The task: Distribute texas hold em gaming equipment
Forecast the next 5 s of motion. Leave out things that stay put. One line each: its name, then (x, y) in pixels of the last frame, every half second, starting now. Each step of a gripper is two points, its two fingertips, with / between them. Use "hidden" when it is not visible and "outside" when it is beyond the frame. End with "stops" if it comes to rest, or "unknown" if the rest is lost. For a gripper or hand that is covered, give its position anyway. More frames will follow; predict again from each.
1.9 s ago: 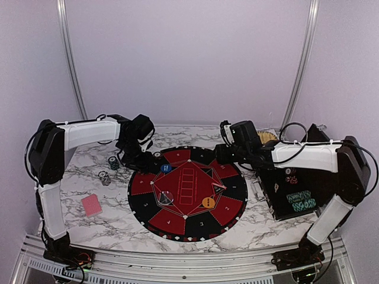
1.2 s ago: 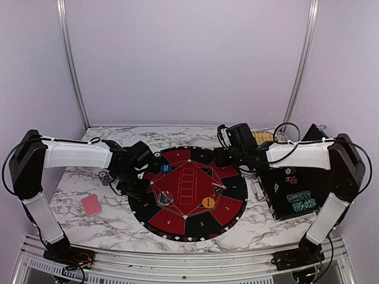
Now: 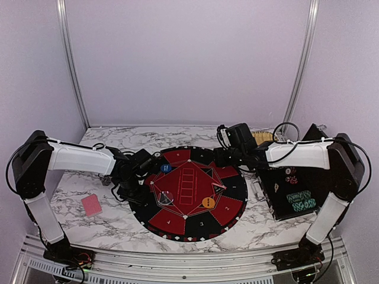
black and red poker chip stack: hidden hidden (131, 160) (131, 160) (131, 160) (131, 160) (131, 160) (131, 157) (132, 158) (143, 161) (159, 170)
left gripper: (134, 202)/(144, 204) (131, 187)/(149, 191) (123, 154)/(143, 156) (123, 153)/(140, 155) (124, 159)/(138, 159) (126, 161)/(137, 160) (127, 160)/(136, 160) (126, 158)/(136, 157) (128, 158)/(138, 158) (138, 161)/(148, 162) (154, 169)/(164, 171)
right gripper: (217, 166)/(215, 159) (217, 166)/(215, 159) (217, 166)/(214, 159) (216, 167)/(214, 160) (216, 167)/(214, 160) (216, 167)/(214, 160) (216, 167)/(214, 160) (217, 166)/(214, 159) (218, 166)/(215, 159) (222, 164)/(220, 156) (230, 163)/(227, 156)

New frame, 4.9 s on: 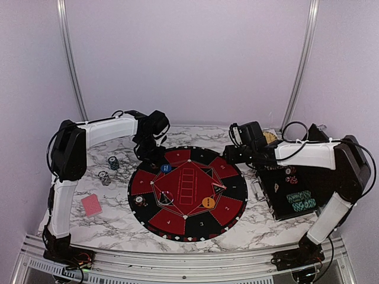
black and red poker chip stack: (153, 166) (176, 179) hidden hidden hidden hidden (190, 221) stops
left gripper: (148, 165)/(158, 167) (171, 178)/(181, 180) (176, 193)/(186, 196) (181, 208)/(192, 211) (183, 217)/(194, 220) (168, 194)/(183, 198) (153, 174)/(170, 178) (132, 168)/(149, 169) (111, 161)/(128, 160) (103, 160)/(119, 158) (105, 162)/(119, 160)
right gripper: (227, 163)/(224, 156) (238, 165)/(235, 157) (240, 167)/(237, 159) (241, 168)/(238, 160) (242, 169)/(239, 161) (240, 167)/(238, 159) (239, 166)/(236, 158) (237, 165)/(234, 158) stops

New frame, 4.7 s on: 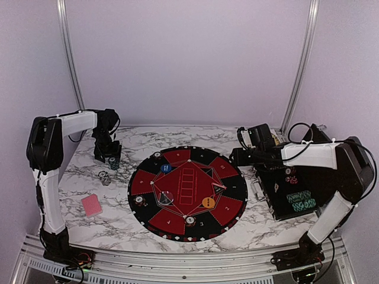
green poker chip stack: (113, 160) (113, 160) (113, 160) (113, 160) (112, 160) (112, 158) (112, 158) (113, 157) (123, 155) (139, 157) (145, 160)
left gripper: (104, 162)/(119, 160) (106, 162)/(119, 160) (107, 162)/(118, 160) (108, 162)/(118, 160) (108, 161)/(118, 159) (107, 160)/(117, 158) (107, 159)/(117, 157) (109, 158)/(119, 156) (117, 155)/(128, 154) (134, 157)/(144, 158) (140, 160)/(150, 160)

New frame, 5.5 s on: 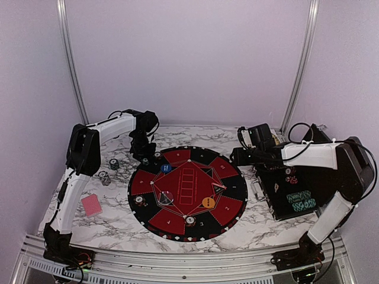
left gripper: (141, 161)/(151, 161) (140, 159)/(152, 159) (130, 155)/(144, 155) (110, 154)/(126, 153) (105, 162)/(120, 160) (106, 164)/(120, 162) stops

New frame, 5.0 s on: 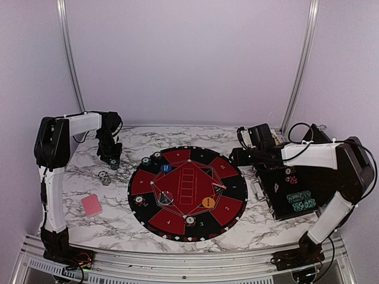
green poker chip stack: (114, 163) (114, 163) (114, 161) (116, 161) (123, 164) (134, 169) (163, 179) (191, 193) (200, 204) (203, 214) (203, 217)
left gripper: (108, 164)/(119, 162) (108, 164)/(119, 162) (109, 162)/(119, 160) (111, 162)/(121, 160) (117, 164)/(128, 163) (129, 168)/(140, 168) (158, 177)/(169, 179) (186, 191)/(196, 194) (195, 203)/(205, 205) (198, 212)/(208, 214) (198, 215)/(209, 217)
right gripper: (234, 165)/(231, 158) (234, 165)/(231, 158) (234, 165)/(231, 158) (234, 165)/(231, 158) (234, 165)/(231, 158) (234, 165)/(231, 158) (243, 161)/(239, 154) (246, 159)/(242, 152) (248, 158)/(245, 151) stops

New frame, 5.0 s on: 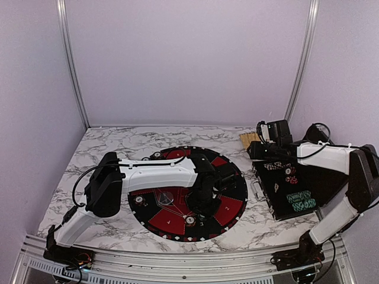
left gripper: (198, 215)/(208, 217) (196, 212)/(211, 217) (173, 170)/(191, 175) (141, 162)/(158, 164) (109, 155)/(125, 154) (101, 157)/(116, 156) (106, 164)/(121, 162) (108, 166)/(121, 164) (109, 167)/(120, 165) (110, 167)/(120, 165) (115, 165)/(125, 165)
right gripper: (250, 158)/(248, 151) (250, 158)/(248, 151) (251, 159)/(248, 151) (249, 162)/(246, 155) (247, 166)/(244, 159) stops

